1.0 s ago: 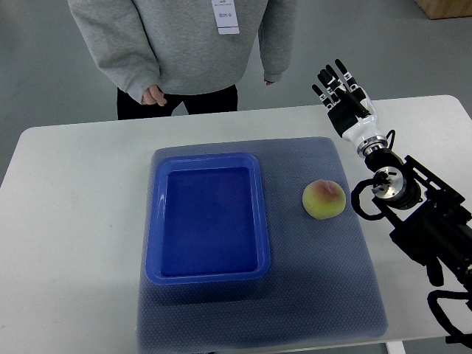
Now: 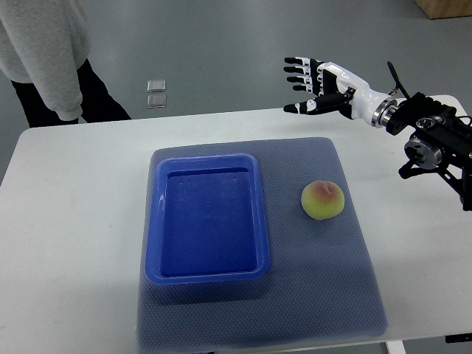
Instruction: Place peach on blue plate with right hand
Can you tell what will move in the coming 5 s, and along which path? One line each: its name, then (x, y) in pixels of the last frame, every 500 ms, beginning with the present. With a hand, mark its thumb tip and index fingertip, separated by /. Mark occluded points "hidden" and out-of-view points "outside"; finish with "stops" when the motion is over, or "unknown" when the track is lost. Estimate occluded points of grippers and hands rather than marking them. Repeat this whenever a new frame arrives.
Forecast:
yellow-red peach: (324, 200) (324, 200) (323, 200) (323, 200) (327, 175) (334, 135) (314, 107) (244, 137) (201, 186) (215, 198) (214, 197)
black and white robot hand: (285, 108)/(285, 60) (327, 153)/(303, 112) (348, 188)/(310, 152) (337, 209)/(302, 173) (335, 193)/(302, 158) (339, 154)/(307, 122) (318, 127)/(287, 96) (247, 157)/(218, 129) (204, 204)/(179, 180) (220, 199)/(198, 173) (230, 98)/(228, 55)

